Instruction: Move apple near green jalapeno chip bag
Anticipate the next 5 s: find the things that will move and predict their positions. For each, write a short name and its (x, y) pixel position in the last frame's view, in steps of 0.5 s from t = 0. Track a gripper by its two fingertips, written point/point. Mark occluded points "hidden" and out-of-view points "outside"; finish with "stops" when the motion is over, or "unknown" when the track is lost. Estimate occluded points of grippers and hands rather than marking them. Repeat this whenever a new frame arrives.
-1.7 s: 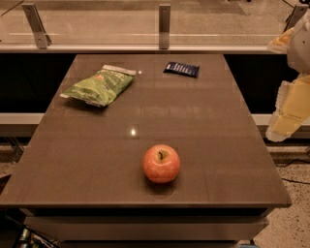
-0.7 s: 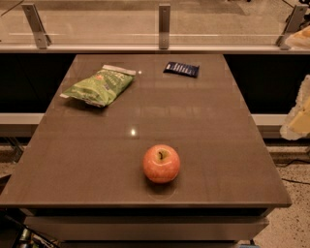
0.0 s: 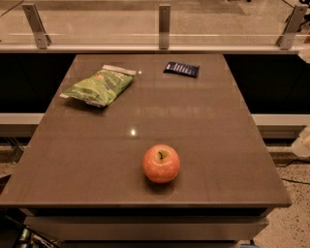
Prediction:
robot gripper: (300, 54)/(296, 150) (288, 68)/(283, 166) (272, 79)/(265, 176) (274, 76)/(266, 171) (273, 78)/(261, 169) (265, 85)/(248, 171) (243, 99)/(226, 180) (225, 109)/(209, 187) (212, 112)/(197, 187) (201, 113)/(187, 187) (193, 115)/(178, 191)

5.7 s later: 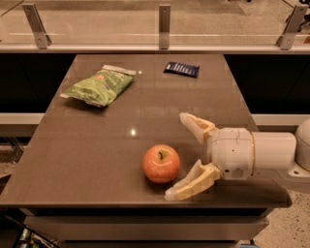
red apple: (161, 164) (161, 164) (161, 164) (161, 163) (160, 162) (160, 162) (160, 155) (162, 138) (162, 132) (159, 125) (148, 108)
robot gripper: (182, 117)/(168, 196) (175, 122)/(161, 194) (168, 128)/(155, 191) (160, 135)/(151, 179) (157, 138)/(149, 173) (156, 138)/(148, 173) (156, 131)/(149, 166) (157, 113)/(151, 145) (154, 101)/(151, 119) (151, 96)/(151, 100) (151, 95)/(150, 99)

